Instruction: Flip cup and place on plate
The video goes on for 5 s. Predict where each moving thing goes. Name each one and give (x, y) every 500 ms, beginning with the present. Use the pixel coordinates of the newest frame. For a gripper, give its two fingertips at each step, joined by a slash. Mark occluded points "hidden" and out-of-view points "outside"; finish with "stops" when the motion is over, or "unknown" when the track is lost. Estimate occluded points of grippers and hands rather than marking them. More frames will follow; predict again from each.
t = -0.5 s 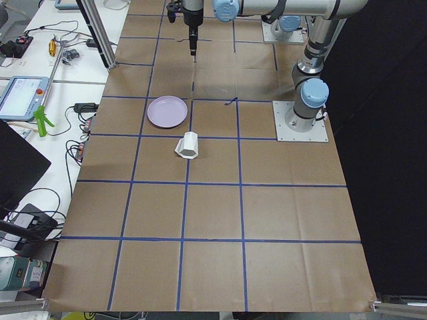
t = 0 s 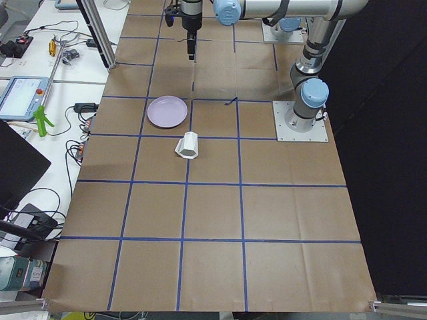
white faceted cup: (187, 145) (187, 145) (187, 145) hidden hidden hidden hidden (187, 145) hidden hidden (162, 104)
black robot gripper: (191, 60)/(191, 57) (190, 94)/(190, 92) (189, 128)/(189, 126) (188, 142)/(188, 136) (187, 153)/(187, 144) (186, 157)/(187, 148) (187, 153)/(187, 148) (185, 147)/(185, 143) (179, 136)/(179, 133) (172, 119)/(173, 116) (165, 102)/(167, 100)

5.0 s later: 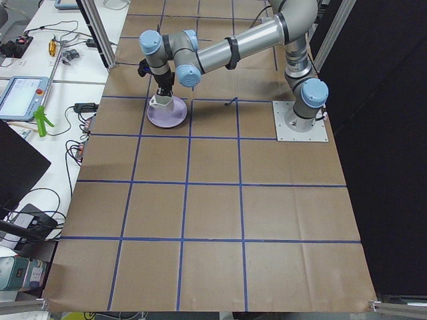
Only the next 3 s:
black robot gripper: (165, 101)/(167, 99) (166, 101)/(171, 97) (168, 102)/(175, 95) (174, 92)/(181, 86) (184, 75)/(188, 70) (195, 58)/(196, 55) (200, 49)/(200, 46)

